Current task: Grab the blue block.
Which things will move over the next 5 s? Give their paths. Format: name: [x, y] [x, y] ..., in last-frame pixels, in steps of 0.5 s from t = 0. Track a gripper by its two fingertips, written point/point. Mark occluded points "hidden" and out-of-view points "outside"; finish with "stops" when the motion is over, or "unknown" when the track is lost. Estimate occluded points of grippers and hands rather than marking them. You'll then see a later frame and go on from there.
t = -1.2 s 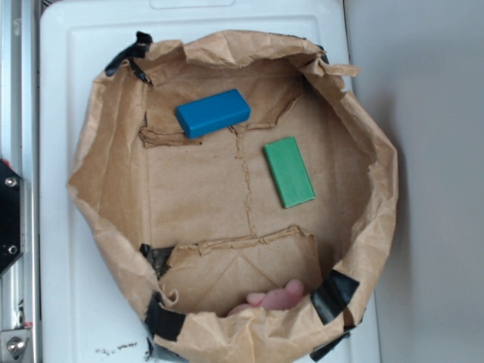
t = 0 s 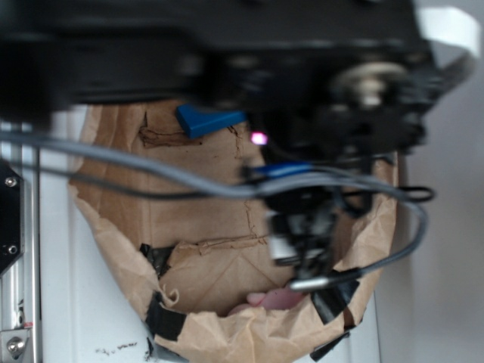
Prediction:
robot's right gripper: [273, 160]/[287, 253] [308, 157]/[320, 241] [225, 134]/[228, 214] [193, 119]/[194, 194] [237, 118]/[246, 189] [304, 107]/[311, 173] [316, 102]/[317, 166] [314, 100]/[312, 164] [281, 74]/[273, 144] [260, 70]/[259, 138] [237, 76]/[236, 141]

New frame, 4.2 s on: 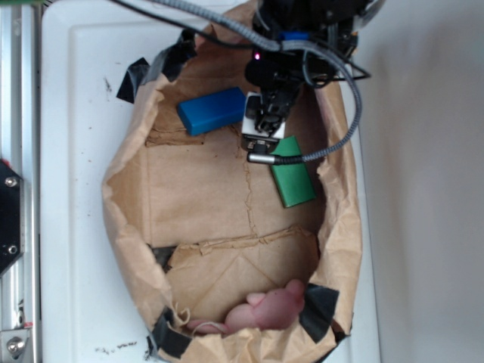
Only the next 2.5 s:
blue block: [214, 111] [214, 111] [214, 111] [212, 110] [204, 104] [201, 110]
robot's right gripper: [275, 69]/[268, 139] [240, 76]/[238, 140] [236, 74]/[238, 139] [229, 73]/[231, 136] [236, 94]/[239, 148] [235, 104]/[238, 149]

